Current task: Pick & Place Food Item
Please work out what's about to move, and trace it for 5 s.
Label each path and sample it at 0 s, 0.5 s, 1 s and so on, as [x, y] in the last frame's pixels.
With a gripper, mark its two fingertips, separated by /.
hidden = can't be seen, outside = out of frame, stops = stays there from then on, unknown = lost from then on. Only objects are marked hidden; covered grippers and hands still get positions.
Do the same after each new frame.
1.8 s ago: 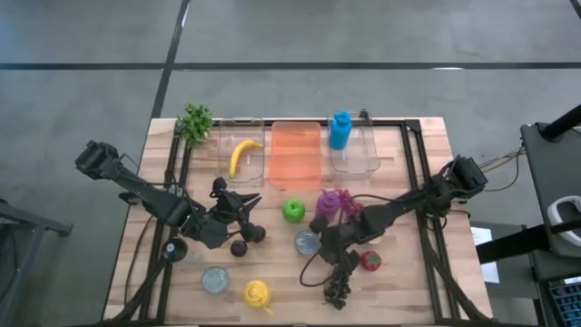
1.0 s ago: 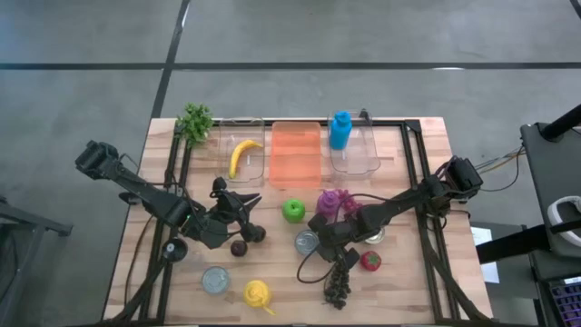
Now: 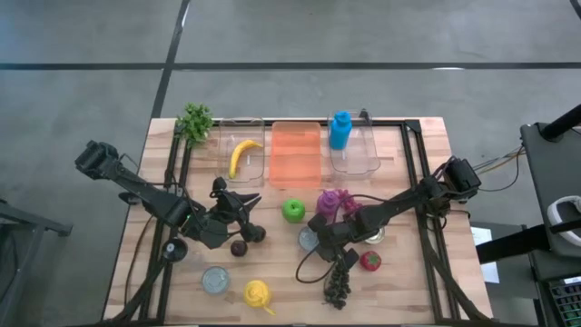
robot's left gripper: [260, 194]/[261, 197] [260, 194]/[261, 197] [260, 194]/[261, 197] [260, 194]/[261, 197] [260, 194]/[261, 197] [259, 194]/[261, 197] [259, 194]/[261, 197] [259, 194]/[261, 197] [260, 196]/[261, 199] [260, 197]/[262, 200] [263, 209]/[265, 212]
robot's right gripper: [320, 249]/[320, 249] [320, 249]/[320, 249] [324, 250]/[324, 250] [324, 250]/[324, 250] [326, 249]/[326, 249] [328, 248]/[328, 248] [332, 253]/[332, 253] [339, 246]/[339, 246] [341, 242]/[341, 241] [338, 230]/[338, 230] [333, 245]/[333, 245]

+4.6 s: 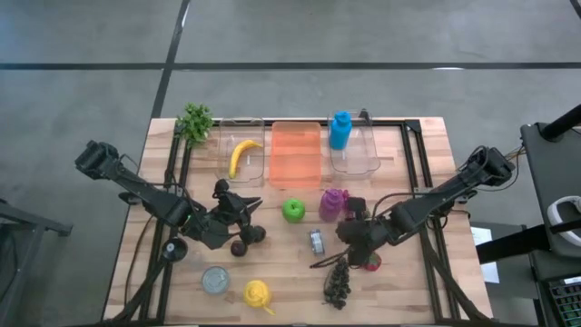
robot's left gripper: [261, 199]/[263, 202] [263, 209]/[265, 212] stops
robot's right gripper: [337, 232]/[337, 232] [332, 244]/[332, 244] [332, 247]/[332, 247] [332, 253]/[334, 247] [329, 255]/[335, 243] [326, 256]/[333, 244] [320, 252]/[328, 243] [315, 246]/[324, 237] [313, 243]/[325, 233] stops

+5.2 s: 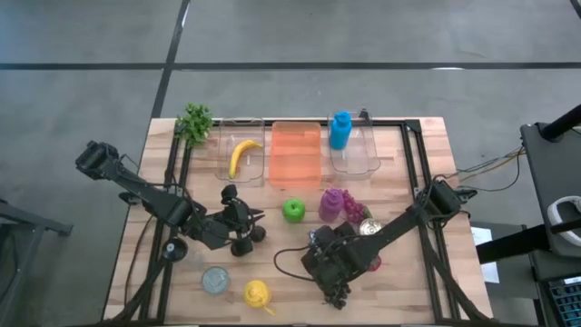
blue tin can: [316, 243] [315, 241] [315, 241] [314, 241] [314, 241] [314, 241] [314, 241] [314, 236] [317, 216] [319, 162] [313, 132]
robot's right gripper: [310, 243]/[322, 233] [312, 242]/[318, 237] [312, 242]/[318, 237] [312, 243]/[317, 237] [312, 243]/[317, 237] [312, 243]/[316, 237] [312, 243]/[316, 237] [309, 241]/[314, 234] [315, 222]/[320, 214] [314, 158]/[320, 152] [307, 131]/[314, 127]

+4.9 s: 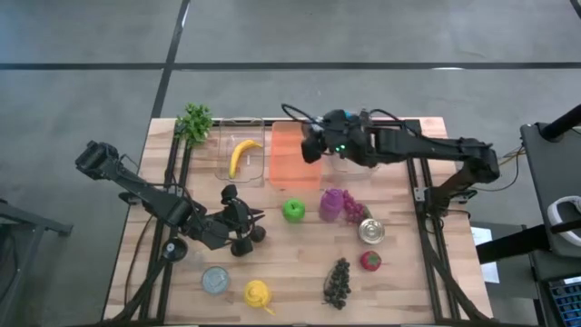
blue tin can: [313, 132] hidden hidden hidden hidden hidden hidden hidden hidden hidden [310, 148]
robot's right gripper: [309, 131]/[316, 128] [302, 131]/[309, 129] [304, 134]/[311, 132] [304, 138]/[311, 137] [306, 140]/[312, 138] [304, 143]/[311, 142] [304, 142]/[312, 141] [306, 144]/[315, 142] [305, 143]/[315, 142] [305, 136]/[315, 133] [306, 145]/[316, 140]

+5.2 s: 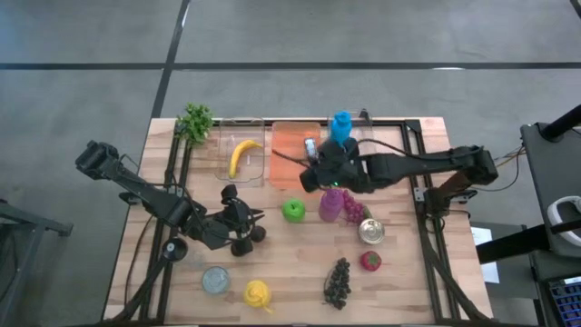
robot's right gripper: [309, 158]/[318, 151] [321, 190]/[327, 182] [342, 228]/[344, 221] [353, 239]/[355, 235] [364, 231]/[367, 229] [366, 232]/[368, 230] [363, 235]/[365, 234] [351, 243]/[352, 241] [326, 253]/[327, 251] [311, 255]/[312, 253] [313, 240]/[314, 238]

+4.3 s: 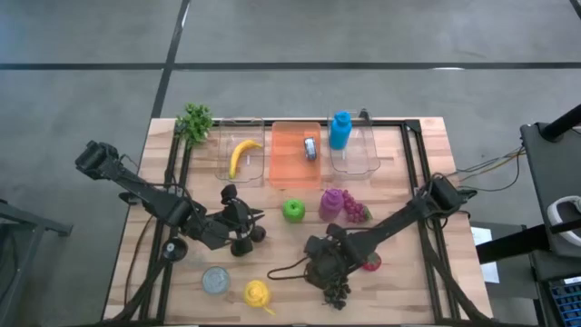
robot's right gripper: [315, 255]/[316, 253] [310, 249]/[311, 247] [325, 223]/[327, 220] [340, 222]/[342, 220] [339, 241]/[341, 239] [330, 248]/[331, 246] [330, 247]/[331, 245] [328, 249]/[329, 247] [328, 248]/[330, 246] [330, 246]/[332, 244] [334, 248]/[336, 246]

